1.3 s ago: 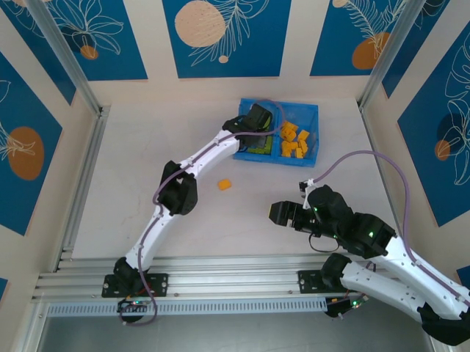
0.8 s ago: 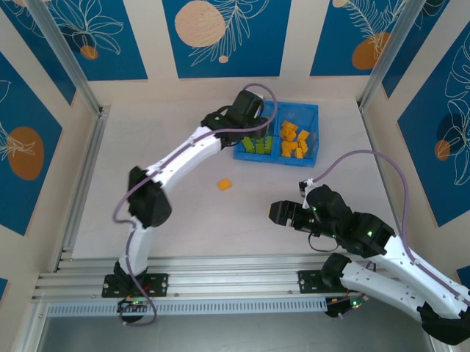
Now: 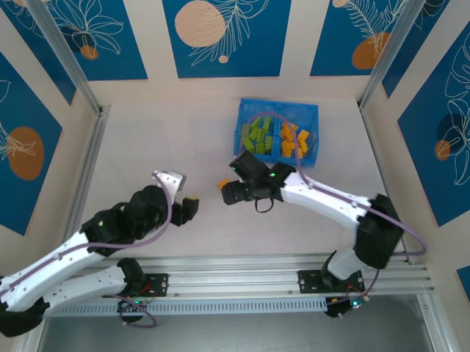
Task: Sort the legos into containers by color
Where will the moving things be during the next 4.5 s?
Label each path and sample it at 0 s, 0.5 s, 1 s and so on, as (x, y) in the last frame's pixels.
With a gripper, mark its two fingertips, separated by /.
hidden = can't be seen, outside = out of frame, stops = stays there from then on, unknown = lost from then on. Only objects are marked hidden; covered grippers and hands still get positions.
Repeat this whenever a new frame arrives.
orange lego brick: (225, 184) hidden (225, 184) hidden hidden hidden (291, 126) stops
robot's left gripper: (177, 190)/(196, 198) (169, 210)/(190, 218) (170, 211)/(191, 220) (176, 212)/(197, 221) (191, 208)/(207, 222) (191, 203)/(209, 218) (168, 197)/(194, 205) (145, 173)/(173, 178) (138, 174)/(164, 175) (137, 170)/(162, 171)
robot's right gripper: (229, 195)/(250, 189) (217, 188)/(237, 180) (218, 185)/(231, 180) (223, 180)/(233, 177) (277, 129)/(289, 131) (297, 109)/(309, 114) (297, 118)/(314, 126) (315, 167)/(342, 175) (313, 174)/(338, 180) (301, 165)/(325, 167)

